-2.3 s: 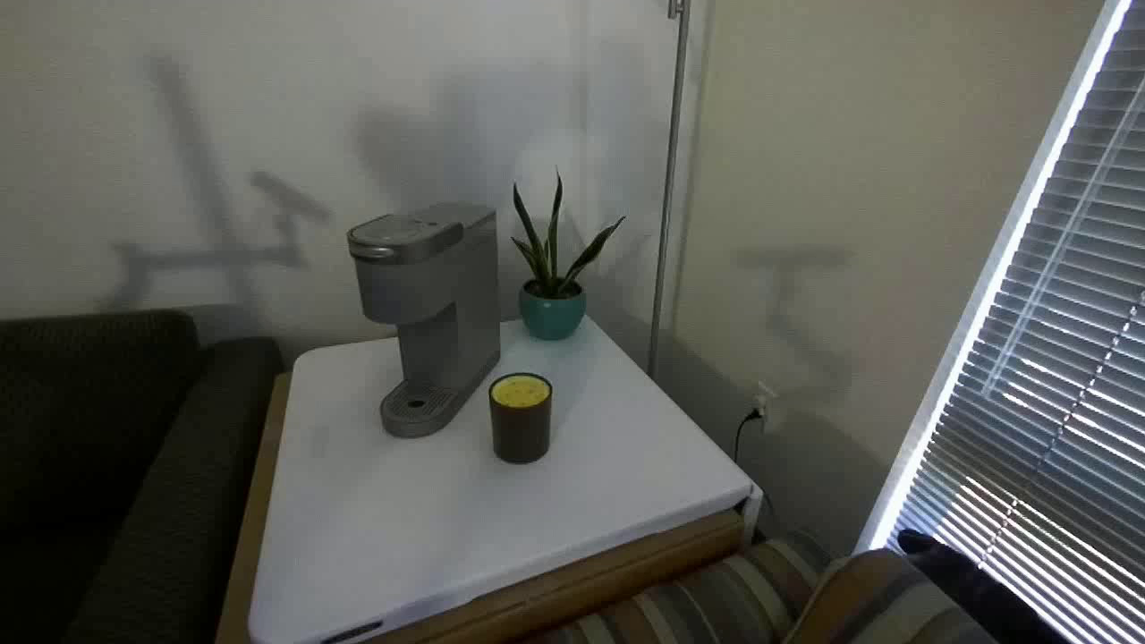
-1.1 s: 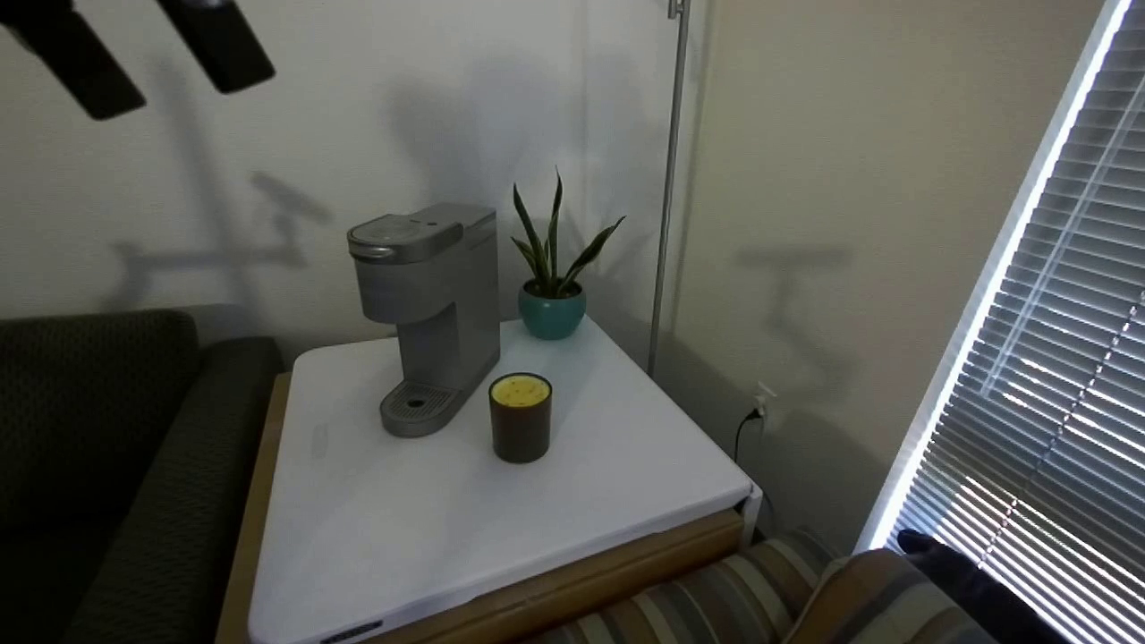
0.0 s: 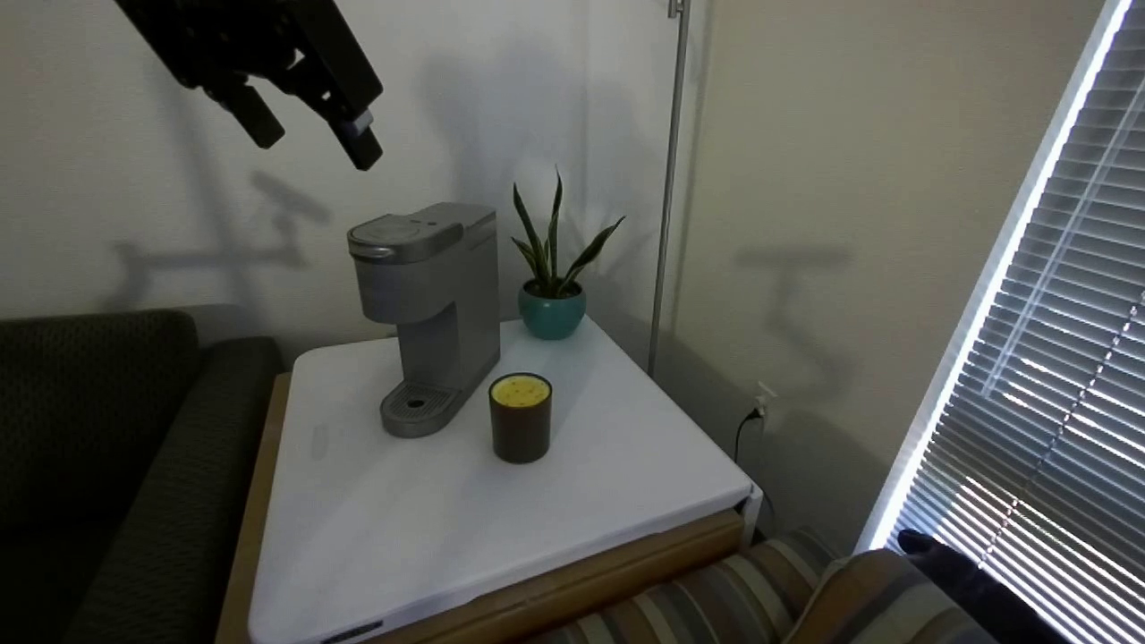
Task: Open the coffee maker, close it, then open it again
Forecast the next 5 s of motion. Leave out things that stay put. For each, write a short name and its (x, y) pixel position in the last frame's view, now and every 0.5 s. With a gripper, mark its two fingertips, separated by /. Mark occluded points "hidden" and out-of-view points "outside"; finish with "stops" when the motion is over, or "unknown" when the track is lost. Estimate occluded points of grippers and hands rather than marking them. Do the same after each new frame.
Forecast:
gripper: (372, 157)/(279, 142) (380, 151)/(297, 130) (367, 175)/(301, 138) (353, 175)/(296, 124) (351, 233)/(316, 172) (334, 263)/(335, 188) (341, 241)/(344, 164) (325, 259)/(332, 192) (345, 273)/(348, 245) (357, 267)/(357, 267) (369, 265)/(369, 264)

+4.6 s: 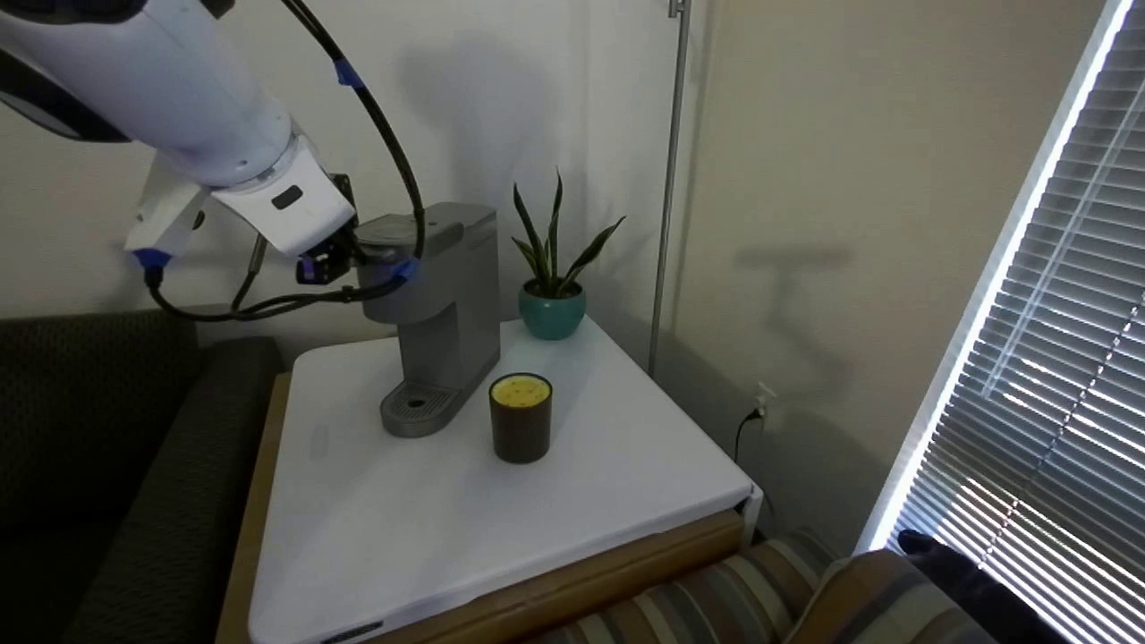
gripper: (357, 268)/(358, 267) (372, 264)/(372, 263) (364, 280)/(365, 280) (373, 279)/(373, 279) (381, 270)/(381, 269) (393, 253)/(393, 252) (412, 216)/(412, 215) (403, 195)/(403, 194) (396, 133)/(396, 132) (393, 96)/(392, 95) (382, 96)/(382, 96)

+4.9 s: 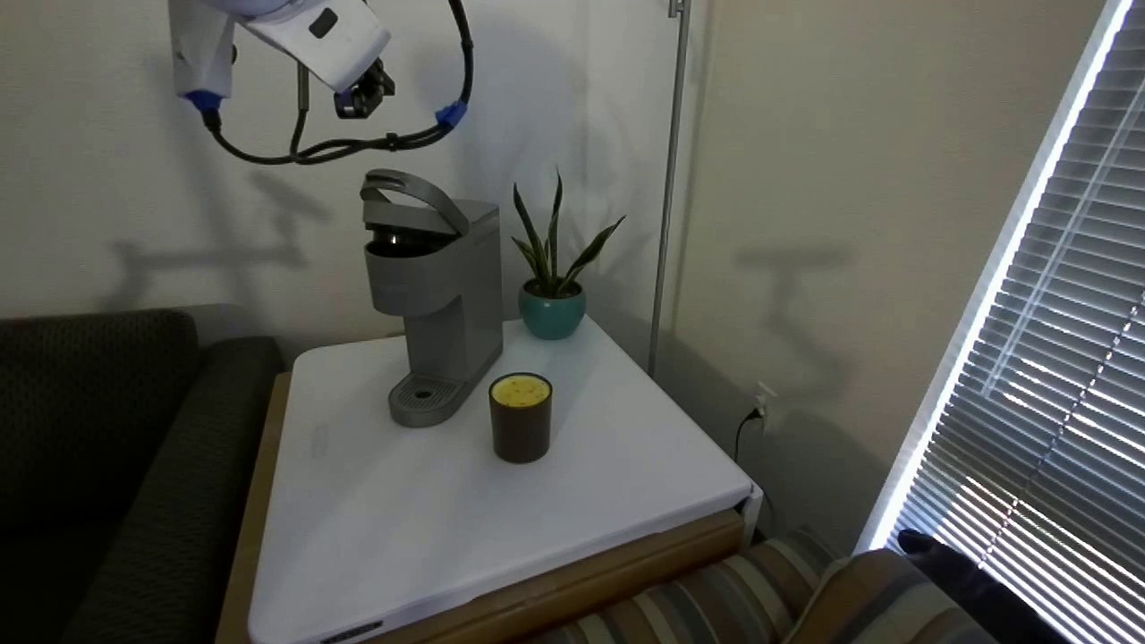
gripper: (385, 95)/(385, 95) (374, 132)/(374, 132) (373, 173)/(373, 172) (395, 184)/(395, 183) (397, 208)/(397, 207) (397, 220)/(397, 220) (388, 226)/(388, 225) (376, 299)/(376, 298) (398, 276)/(398, 275) (420, 159)/(420, 158) (390, 137)/(390, 136)

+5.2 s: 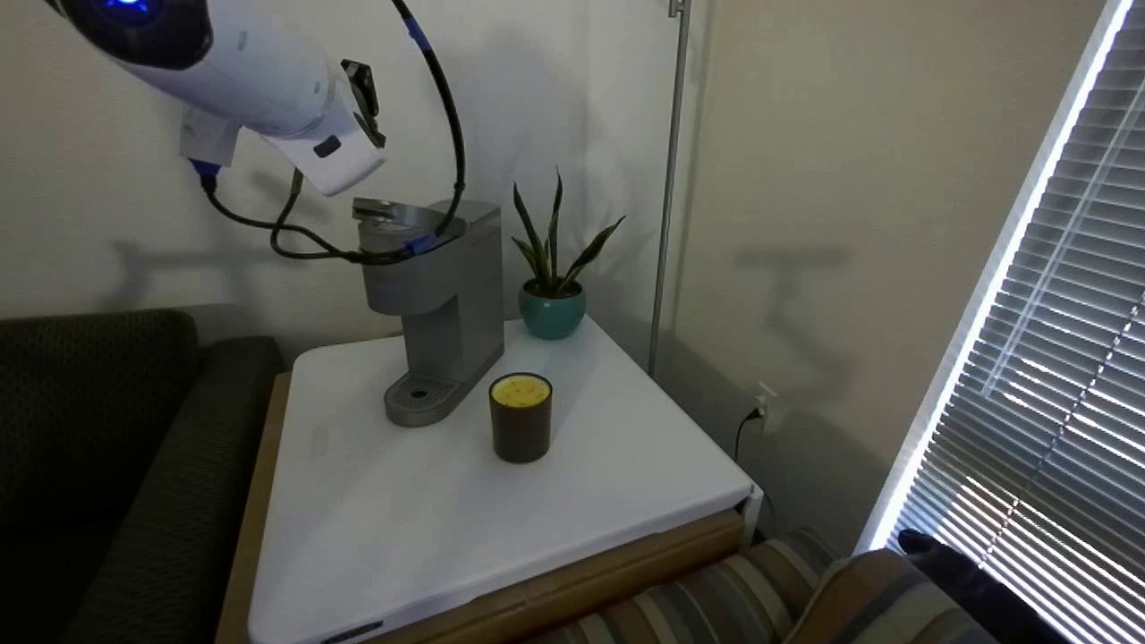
gripper: (375, 148)/(375, 147) (372, 165)/(372, 165) (366, 197)/(366, 196) (363, 205)/(363, 205) (362, 209)/(362, 208) (360, 230)/(360, 229) (347, 240)/(347, 239) (350, 241)/(350, 240) (366, 227)/(366, 227) (391, 211)/(391, 211) (404, 284)/(404, 283)

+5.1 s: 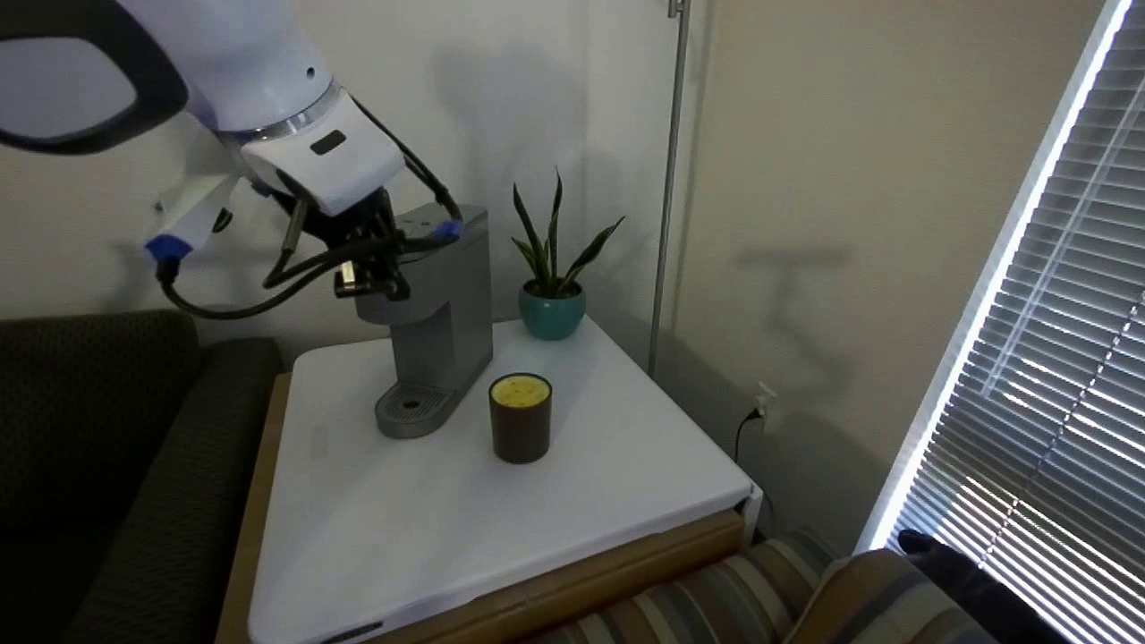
gripper: (403, 296)/(403, 295) (367, 267)/(367, 267) (322, 266)/(322, 265) (333, 278)/(334, 278) (358, 280)/(358, 279) (365, 276)/(365, 276) (372, 273)/(372, 272) (384, 246)/(384, 245) (388, 227)/(388, 226) (392, 212)/(392, 212) (402, 182)/(402, 182)

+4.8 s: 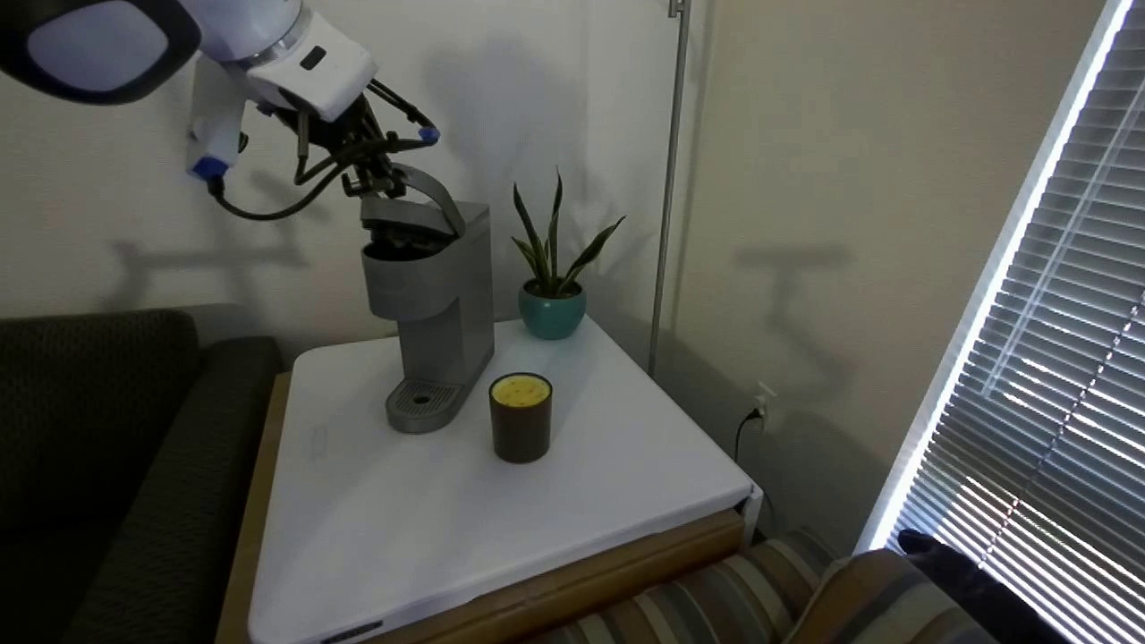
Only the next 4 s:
gripper: (398, 194)/(398, 194) (407, 165)/(407, 164) (409, 138)/(409, 137) (409, 133)/(409, 132) (416, 120)/(416, 119) (390, 97)/(384, 80) (389, 102)/(380, 73) (379, 104)/(363, 58) (387, 103)/(366, 57)

